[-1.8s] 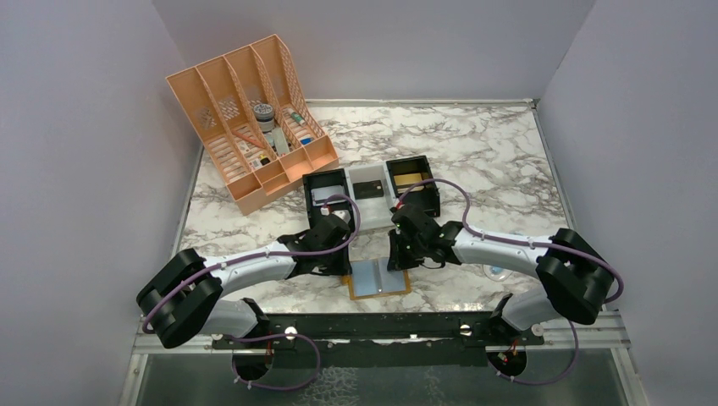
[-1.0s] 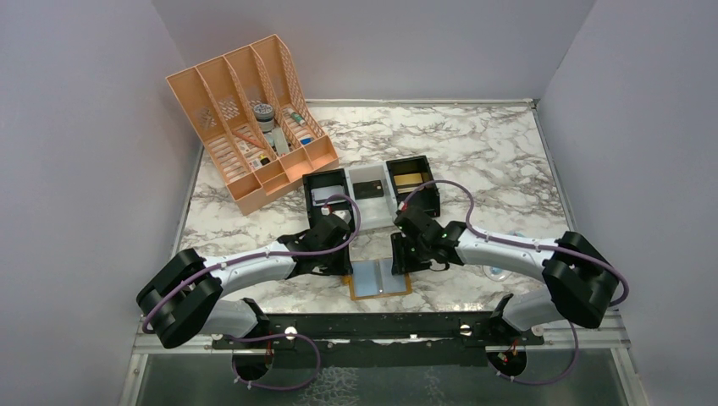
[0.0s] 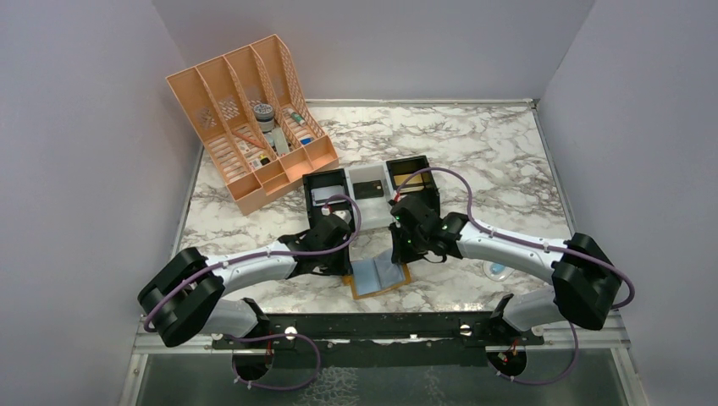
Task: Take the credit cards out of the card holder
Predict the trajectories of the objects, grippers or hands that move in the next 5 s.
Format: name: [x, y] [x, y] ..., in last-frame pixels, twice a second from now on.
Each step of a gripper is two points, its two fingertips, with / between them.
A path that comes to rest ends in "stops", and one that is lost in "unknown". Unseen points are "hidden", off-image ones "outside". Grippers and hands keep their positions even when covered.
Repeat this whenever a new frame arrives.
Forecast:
orange card holder with clear sleeves: [378, 274] [381, 273] [383, 274] [383, 274] [384, 274] [384, 274] [384, 274] [384, 273] [386, 271] [392, 268] [399, 263]
robot's right gripper: [393, 260]/[393, 260] [398, 261]/[398, 261] [399, 266]/[400, 265] [374, 258]/[376, 258] [361, 262]/[363, 261] [391, 267]/[404, 265] [395, 273]/[408, 272] [402, 266]/[402, 266] [386, 260]/[390, 259] [370, 266]/[375, 265] [384, 261]/[393, 257]

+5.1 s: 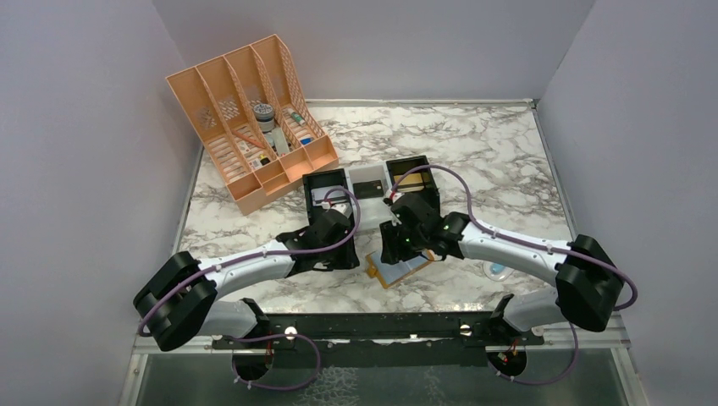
orange card holder with clear sleeves: [399, 262] [396, 262] [393, 261] [389, 260] stops
robot's left gripper: [353, 263]/[359, 263] [353, 261]/[360, 261] [353, 260]/[360, 260] [354, 258]/[361, 258] [354, 258]/[361, 258] [354, 258]/[361, 258] [354, 257]/[362, 257] [355, 256]/[363, 255] [351, 252]/[359, 251] [335, 247]/[345, 246] [334, 249]/[344, 247]
robot's right gripper: [384, 259]/[393, 255] [384, 267]/[400, 260] [379, 267]/[397, 256] [371, 266]/[389, 258] [372, 265]/[390, 256] [375, 262]/[389, 256] [377, 259]/[384, 257] [393, 245]/[403, 244] [390, 235]/[408, 231] [361, 254]/[381, 246] [361, 258]/[381, 249]

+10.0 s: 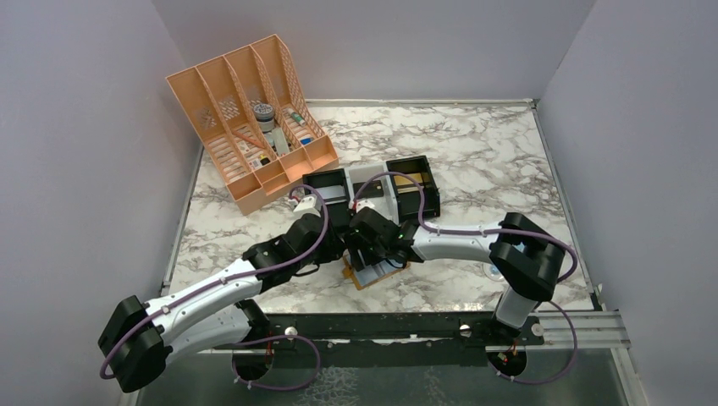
robot's left gripper: [335, 247]/[345, 245] [334, 249]/[344, 247] [335, 249]/[345, 247] [356, 261]/[364, 261] [358, 264]/[365, 264] [356, 261]/[363, 261] [358, 261]/[363, 261] [355, 263]/[360, 263] [344, 260]/[353, 258] [362, 259]/[371, 259] [368, 264]/[377, 263]

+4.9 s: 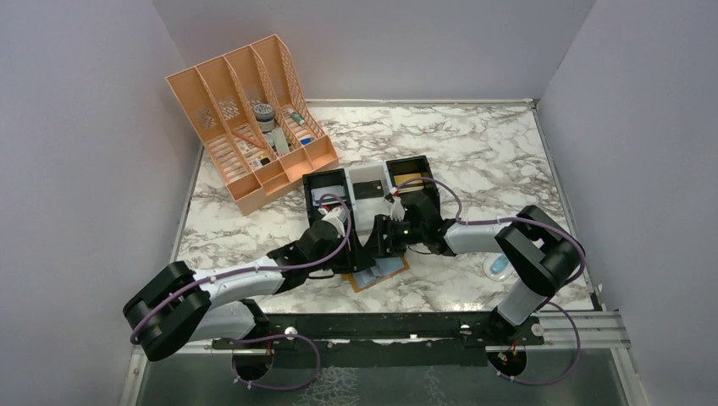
robot's left gripper: [366, 263]/[375, 262] [376, 265]/[385, 265] [387, 257]/[397, 257] [376, 254]/[389, 256] [368, 259]/[377, 260] [364, 260]/[371, 261] stops
robot's right gripper: [361, 256]/[371, 257] [363, 249]/[378, 251] [388, 228]/[408, 230] [389, 234]/[398, 234] [376, 251]/[380, 251] [378, 258]/[381, 258] stops

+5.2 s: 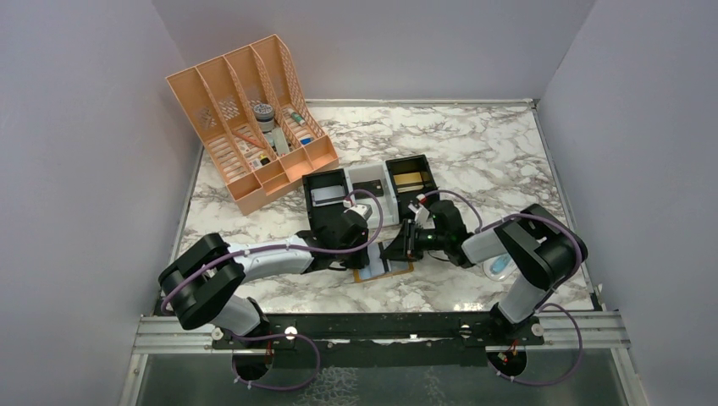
grey credit card with black stripe: [377, 259] [383, 249] [389, 239] [382, 227] [367, 218] hidden hidden hidden hidden hidden hidden
robot's left gripper: [366, 261]/[369, 262] [366, 261]/[369, 262] [365, 253]/[371, 254] [331, 230]/[357, 234] [270, 216]/[303, 209] [247, 215]/[281, 204] stops
robot's right gripper: [381, 256]/[383, 257] [384, 255]/[384, 255] [396, 245]/[396, 245] [394, 224]/[394, 224] [355, 213]/[355, 213] [338, 202]/[338, 202] [324, 192]/[324, 192] [324, 193]/[324, 193] [326, 188]/[326, 188] [326, 194]/[326, 191] [327, 200]/[326, 194]

